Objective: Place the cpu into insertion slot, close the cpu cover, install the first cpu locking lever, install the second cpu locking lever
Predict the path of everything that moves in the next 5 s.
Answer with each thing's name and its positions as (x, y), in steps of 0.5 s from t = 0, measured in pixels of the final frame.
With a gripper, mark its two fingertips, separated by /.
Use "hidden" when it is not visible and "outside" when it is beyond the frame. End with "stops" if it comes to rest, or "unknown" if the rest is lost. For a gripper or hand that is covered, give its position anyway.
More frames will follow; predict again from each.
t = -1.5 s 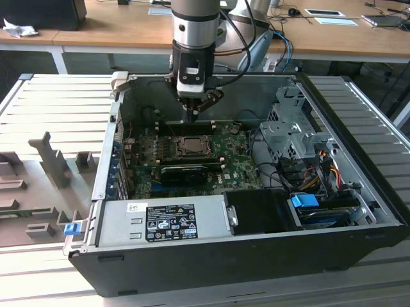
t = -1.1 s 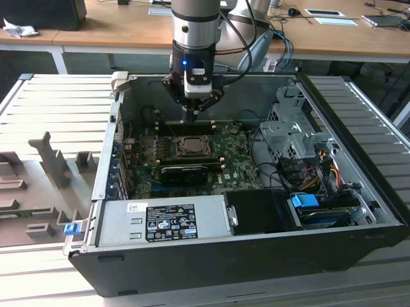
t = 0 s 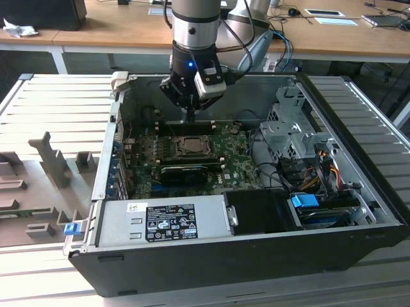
gripper: (191, 127)/(191, 127) (191, 127)/(191, 127) (191, 127)/(190, 127) (190, 127)/(190, 127) (190, 127)/(190, 127) (189, 128)/(189, 128) (190, 129)/(189, 129) (190, 130)/(189, 130) (187, 130)/(187, 130) (182, 131)/(182, 131) (177, 132)/(177, 132)

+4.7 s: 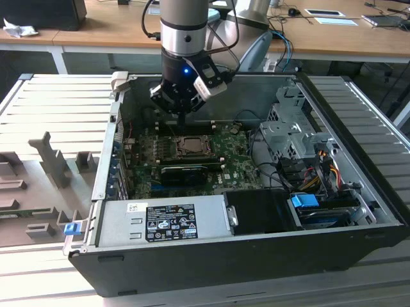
gripper: (181, 131)/(181, 131) (175, 132)/(175, 132) (171, 132)/(170, 132) (169, 132)/(168, 132) (166, 133)/(165, 133) (163, 133)/(163, 133) (159, 133)/(159, 133) stops

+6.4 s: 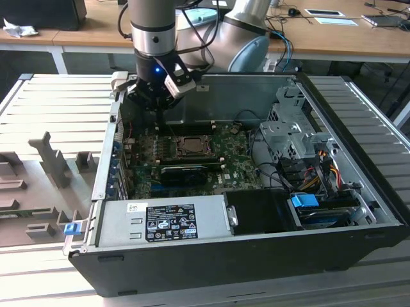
metal CPU locking lever: (170, 129) (172, 128) (173, 128) (176, 128) (181, 129) (186, 130) stops
gripper: (160, 128)/(160, 128) (163, 128)/(163, 128) (166, 128)/(166, 128) (172, 127)/(171, 127) (175, 127)/(175, 127) (179, 127)/(178, 127) (182, 127)/(182, 127) (185, 127)/(185, 127) (186, 125)/(186, 125) (186, 128)/(186, 128) (186, 130)/(186, 130)

